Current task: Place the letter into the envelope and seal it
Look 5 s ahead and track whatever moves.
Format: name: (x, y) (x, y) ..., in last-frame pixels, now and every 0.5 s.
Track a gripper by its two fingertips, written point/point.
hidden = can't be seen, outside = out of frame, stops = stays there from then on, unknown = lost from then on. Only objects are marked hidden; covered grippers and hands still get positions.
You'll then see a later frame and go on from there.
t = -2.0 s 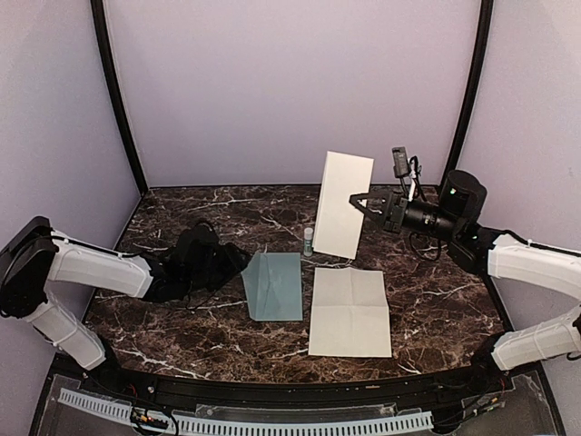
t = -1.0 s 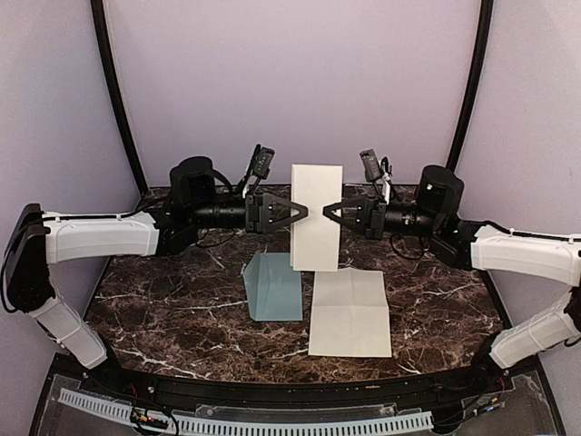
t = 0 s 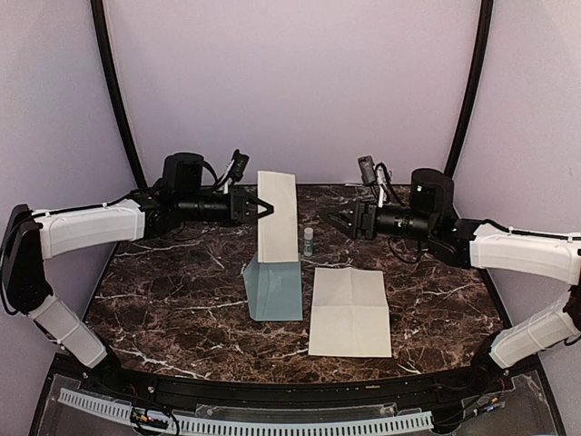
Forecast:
folded white letter: (278, 217) (257, 250) (250, 267) (248, 274) (247, 282) (247, 286) (250, 286) (254, 285) (257, 286) (261, 288) (262, 289)
robot's left gripper: (273, 211)/(273, 211) (250, 242)/(251, 242) (243, 262)/(243, 261) (240, 271)/(240, 271) (239, 275)/(239, 275) (239, 281)/(239, 281) (241, 280)/(242, 280) (245, 280)/(245, 280) (248, 280)/(249, 280) (253, 284)/(254, 284) (253, 285)/(253, 284)
robot's right gripper: (321, 215)/(332, 212) (302, 252)/(315, 250) (286, 274)/(297, 273) (283, 285)/(294, 284) (286, 293)/(296, 292) (286, 292)/(296, 291) (286, 292)/(295, 291) (286, 292)/(295, 291) (285, 292)/(294, 291) (285, 293)/(294, 292) (288, 271)/(305, 271)

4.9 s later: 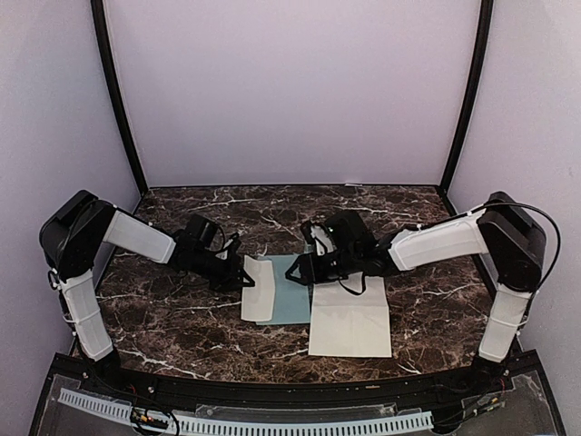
folded white letter: (262, 289) (262, 289) (262, 289) (265, 290) (272, 290) stops
robot's left gripper: (253, 285)/(253, 284) (253, 285)/(253, 284) (253, 285)/(253, 284) (256, 285)/(256, 285) (264, 285)/(264, 285) (272, 287)/(272, 286) (261, 280)/(270, 277) (248, 277)/(265, 274) (250, 280)/(267, 275) (252, 284)/(269, 279) (257, 284)/(273, 279)
robot's right gripper: (287, 276)/(302, 275) (292, 279)/(310, 278) (293, 285)/(311, 285) (290, 284)/(308, 285) (290, 284)/(307, 285) (290, 284)/(307, 285) (290, 284)/(308, 285) (291, 283)/(308, 284) (290, 284)/(307, 285) stops

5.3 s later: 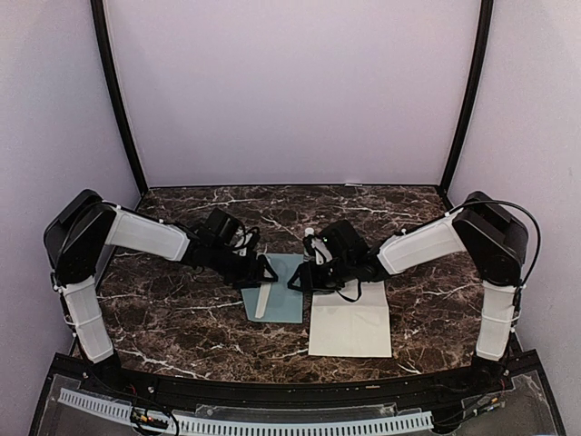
robot's left gripper: (261, 285)/(277, 280) (265, 286)/(281, 280) (264, 286)/(282, 280) (258, 295)/(277, 288) (256, 310)/(275, 303) (257, 313)/(276, 306) (259, 314)/(278, 306) (263, 314)/(282, 306) (268, 314)/(287, 306) (261, 288)/(283, 283) (258, 266)/(280, 263)
robot's right gripper: (289, 285)/(303, 287) (289, 285)/(303, 287) (289, 285)/(303, 287) (289, 285)/(303, 286) (290, 287)/(305, 288) (294, 296)/(308, 297) (292, 299)/(305, 301) (290, 300)/(303, 301) (290, 300)/(303, 301) (291, 292)/(307, 292) (333, 252)/(354, 256)

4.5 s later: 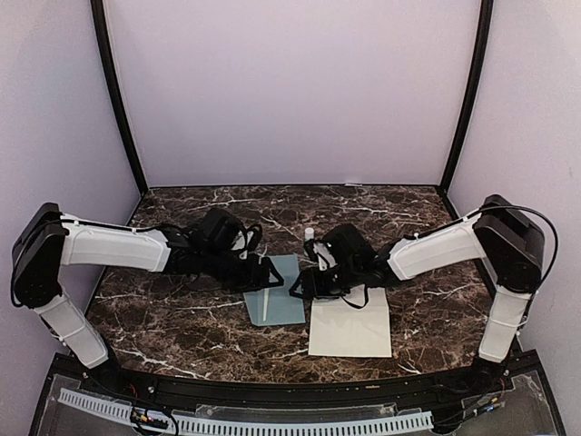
creased white paper sheet: (350, 311) (350, 311) (350, 311) (350, 311) (349, 310) (345, 310) (343, 308) (347, 287) (343, 255) (325, 251) (325, 253)
robot's left gripper: (261, 288)/(283, 283) (258, 266)/(280, 263) (262, 260)/(281, 255) (263, 258)/(282, 254) (263, 258)/(282, 254) (263, 258)/(282, 254) (262, 259)/(281, 255) (266, 238)/(286, 238) (288, 219)/(305, 228) (304, 214)/(321, 239) (310, 229)/(326, 255)
robot's right gripper: (291, 292)/(307, 292) (333, 252)/(354, 256) (383, 288)/(401, 294) (383, 297)/(395, 303) (380, 301)/(389, 306) (377, 305)/(381, 308) (377, 305)/(377, 305) (374, 270)/(375, 271) (368, 230)/(368, 231) (345, 225)/(345, 226) (340, 222)/(340, 223)

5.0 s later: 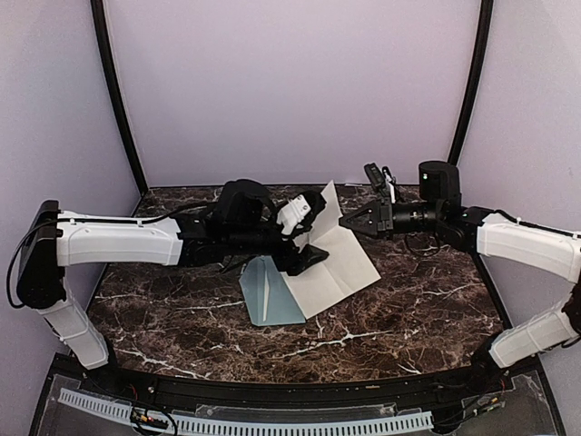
creased white paper sheet: (325, 253) (328, 255) (330, 255) (329, 248) (327, 232) (326, 213) (317, 213) (310, 219) (308, 232) (310, 264) (311, 278)
robot's left gripper: (311, 229)/(326, 256) (313, 237)/(327, 260) (316, 242)/(324, 257) (280, 238)/(299, 264) (257, 241)/(270, 246) (285, 251)/(291, 253) (290, 239)/(290, 240) (285, 235)/(285, 235) (285, 231)/(285, 231) (294, 255)/(294, 255) (292, 261)/(292, 262)
robot's right gripper: (340, 222)/(340, 223) (338, 224)/(338, 224) (338, 224)/(338, 224) (342, 220)/(342, 221) (352, 199)/(352, 200) (356, 185)/(355, 185) (355, 185)/(355, 185) (356, 191)/(355, 192) (364, 181)/(374, 185) (318, 235)/(326, 220) (315, 264)/(319, 252)

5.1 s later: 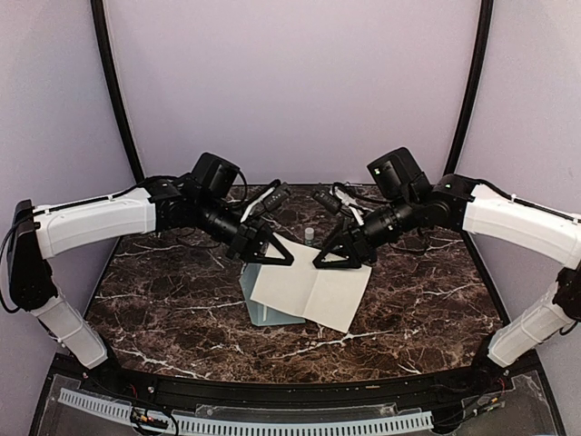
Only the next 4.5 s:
creased white paper sheet: (311, 282) (313, 278) (314, 262) (311, 213) (308, 173) (308, 178) (308, 184) (309, 192) (310, 209) (310, 208)
robot's left gripper: (292, 262)/(291, 262) (294, 260)/(294, 261) (267, 220)/(277, 236) (260, 187)/(269, 197) (290, 196)/(290, 207) (290, 188)/(287, 193) (288, 187)/(287, 188) (289, 201)/(289, 201) (291, 210)/(290, 216) (285, 199)/(285, 200)
robot's right gripper: (315, 264)/(318, 255) (316, 260)/(316, 259) (325, 240)/(325, 239) (334, 169)/(334, 169) (336, 157)/(336, 157) (336, 160)/(336, 159) (336, 167)/(336, 163) (334, 171)/(335, 166) (325, 170)/(325, 170) (325, 170)/(325, 170)

